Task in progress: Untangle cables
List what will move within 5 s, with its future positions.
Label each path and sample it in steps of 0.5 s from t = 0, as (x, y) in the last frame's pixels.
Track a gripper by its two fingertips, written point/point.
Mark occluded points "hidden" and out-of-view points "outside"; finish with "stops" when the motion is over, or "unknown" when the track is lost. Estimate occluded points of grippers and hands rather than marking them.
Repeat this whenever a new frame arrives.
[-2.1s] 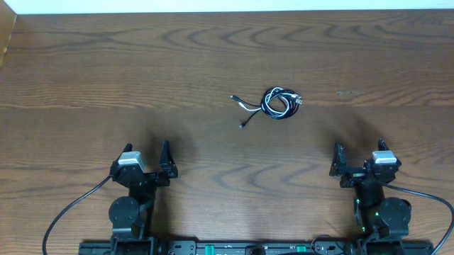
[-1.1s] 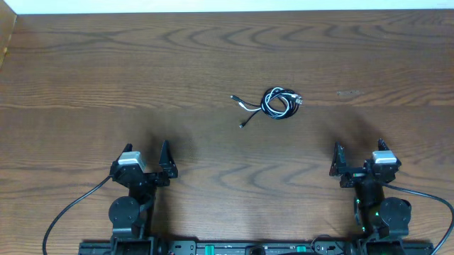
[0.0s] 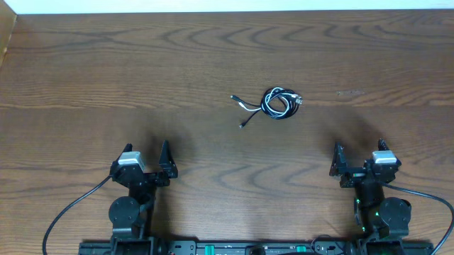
robot's left gripper: (132, 145)/(166, 143) (132, 145)/(166, 143) (131, 146)/(165, 143) (131, 146)/(165, 142) (129, 144)/(163, 140) (125, 138)/(160, 132) (127, 140)/(162, 135) (129, 151)/(162, 142) (131, 157)/(164, 147) (122, 146)/(159, 134) (116, 137)/(153, 125)

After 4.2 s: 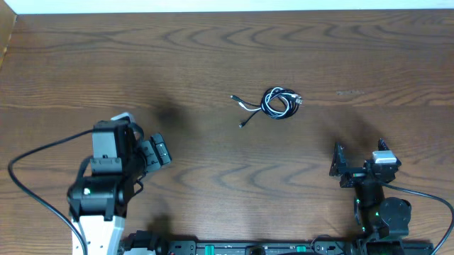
black cable: (275, 105) (275, 105) (275, 105) (275, 105) (275, 105) (275, 105) (275, 105) (275, 106) (275, 109) (276, 112) (268, 126)
white cable: (276, 103) (276, 103) (276, 103) (276, 103) (276, 103) (276, 103) (276, 103) (276, 104) (277, 107) (278, 109) (271, 124)
robot's left gripper: (129, 153)/(163, 142) (117, 138)/(154, 125) (116, 137)/(153, 125) (116, 137)/(153, 125) (115, 129)/(153, 116) (147, 97)/(184, 90) (214, 92)/(245, 94) (251, 104)/(279, 105) (258, 108)/(285, 110) (261, 114)/(270, 115) (253, 121)/(256, 122)
robot's right gripper: (337, 143)/(376, 141) (337, 142)/(376, 142) (343, 132)/(383, 134) (336, 124)/(375, 126) (340, 123)/(381, 125) (338, 118)/(378, 119) (338, 118)/(378, 119) (338, 119)/(378, 121) (338, 120)/(378, 122) (338, 122)/(378, 123) (325, 118)/(362, 119)

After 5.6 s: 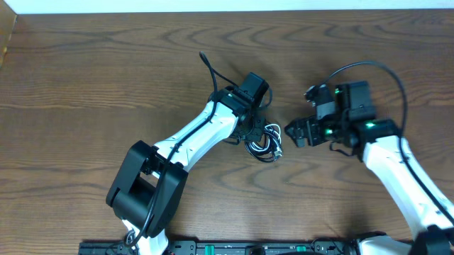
robot's left gripper: (251, 134)/(253, 135) (251, 135)/(253, 135) (251, 135)/(253, 135) (251, 135)/(253, 135) (251, 135)/(253, 135) (251, 135)/(253, 135) (254, 137)/(255, 137) (257, 138)/(258, 139) (256, 139)/(258, 139) (244, 141)/(245, 142) (234, 138)/(235, 138)
robot's right gripper: (286, 129)/(311, 121) (270, 132)/(285, 125) (263, 139)/(272, 134) (263, 136)/(275, 130) (265, 136)/(276, 130) (268, 136)/(276, 132) (270, 138)/(276, 135) (272, 140)/(275, 138) (273, 144)/(273, 144) (293, 137)/(293, 137) (320, 143)/(321, 143)

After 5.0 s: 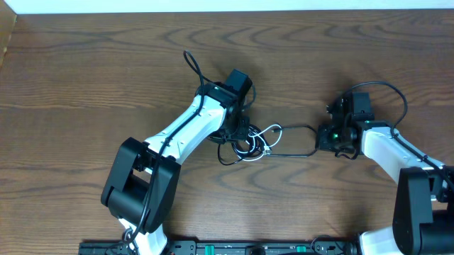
black cable: (258, 143) (258, 145) (258, 147) (257, 146) (255, 143) (251, 138) (250, 135) (258, 138) (265, 142) stops
white cable: (257, 142) (261, 144) (265, 146) (266, 145) (264, 142) (261, 139) (261, 137) (265, 141) (270, 144) (272, 145) (274, 145)
robot's left gripper: (234, 138)/(235, 138) (236, 139)/(238, 139) (249, 136)/(251, 136) (249, 133)/(250, 134) (248, 129)/(250, 130) (244, 127)/(245, 127) (237, 120)/(238, 120) (254, 123)/(255, 123) (258, 130)/(259, 131) (262, 132)/(263, 133) (267, 133)/(268, 134)
robot's right gripper: (320, 143)/(321, 143) (330, 138)/(342, 142) (292, 124)/(304, 126) (268, 138)/(276, 135) (278, 144)/(279, 143) (299, 153)/(299, 153) (321, 154)/(334, 159) (296, 146)/(321, 145) (288, 127)/(311, 119) (278, 133)/(285, 127) (280, 131)/(282, 130)

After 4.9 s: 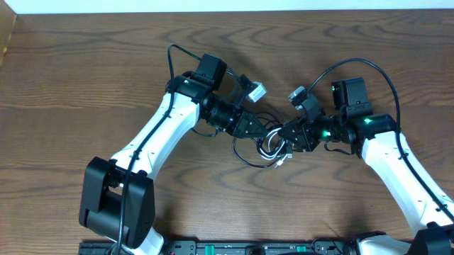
black cable: (264, 140) (257, 137) (257, 137) (267, 140) (270, 143) (274, 150) (278, 152) (283, 155) (287, 154) (297, 148) (288, 145)
white cable: (274, 145) (269, 142) (267, 141) (275, 147) (278, 151) (276, 154) (279, 156) (282, 160) (288, 157) (307, 155) (294, 149)
robot's left gripper: (266, 133)/(267, 133) (254, 130)/(255, 130) (250, 129)/(251, 130) (267, 133)/(267, 134) (259, 129)/(268, 134) (252, 124)/(266, 133) (259, 133)/(267, 138) (268, 140)/(271, 143) (258, 139)/(259, 140) (239, 128)/(246, 130) (235, 126)/(251, 130)
robot's right gripper: (279, 132)/(283, 129) (285, 135)/(285, 135) (305, 137)/(306, 137) (279, 135)/(282, 132) (280, 138)/(280, 138) (277, 140)/(277, 140) (277, 140)/(277, 140) (277, 139)/(277, 139) (295, 136)/(295, 136) (302, 130)/(302, 130) (292, 131)/(309, 130)

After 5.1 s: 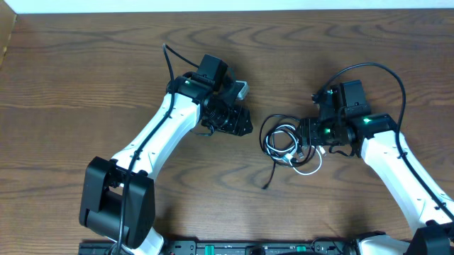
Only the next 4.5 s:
black cable: (286, 145) (286, 145) (286, 145) (288, 145) (294, 146) (295, 150) (288, 153) (282, 155) (280, 161) (277, 164)
white cable: (290, 147) (290, 147) (290, 147) (293, 148) (297, 149) (297, 155) (290, 159) (284, 160) (282, 165) (281, 166)
robot's left gripper: (235, 126)/(251, 130) (247, 126)/(262, 127) (258, 142)/(271, 141) (266, 149)/(276, 149) (268, 146)/(278, 146) (275, 150)/(277, 150) (266, 148)/(267, 148) (274, 142)/(275, 142) (280, 145)/(281, 145) (280, 145)/(281, 145)
robot's right gripper: (297, 132)/(316, 132) (309, 133)/(327, 134) (311, 133)/(329, 134) (311, 134)/(329, 135) (312, 136)/(329, 137) (312, 136)/(329, 137) (306, 130)/(321, 131) (290, 133)/(303, 133) (283, 137)/(296, 136) (278, 145)/(290, 142)

